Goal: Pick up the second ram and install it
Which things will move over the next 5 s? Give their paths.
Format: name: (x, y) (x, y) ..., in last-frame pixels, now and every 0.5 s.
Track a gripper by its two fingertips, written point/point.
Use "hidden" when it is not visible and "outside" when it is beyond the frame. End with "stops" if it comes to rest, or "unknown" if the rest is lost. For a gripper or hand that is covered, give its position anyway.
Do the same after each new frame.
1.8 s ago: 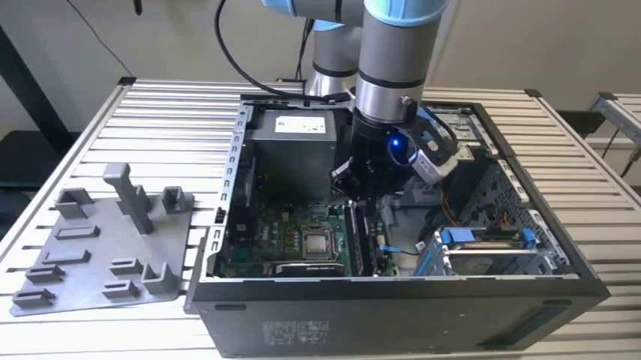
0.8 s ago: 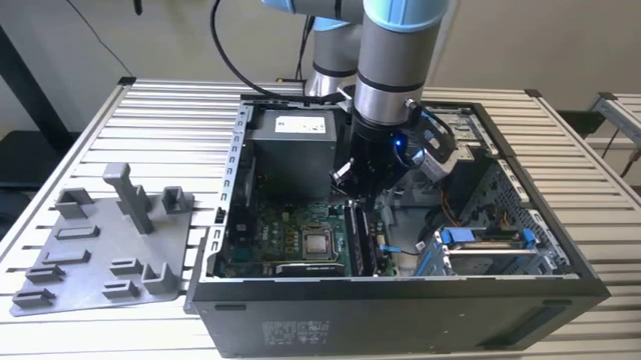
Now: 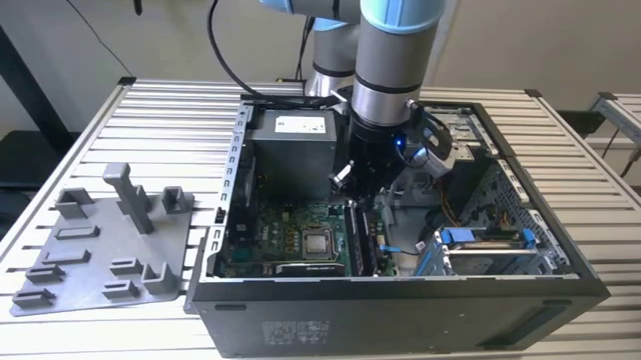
gripper: (366, 207)/(366, 207) (362, 207)/(362, 207) (362, 207)/(361, 208) (361, 208)/(361, 208) (360, 208)/(360, 208) (359, 208)/(359, 208) (358, 209)/(358, 209) (356, 210)/(356, 210) (355, 212)/(355, 212) (355, 215)/(355, 215) (356, 218)/(356, 218)

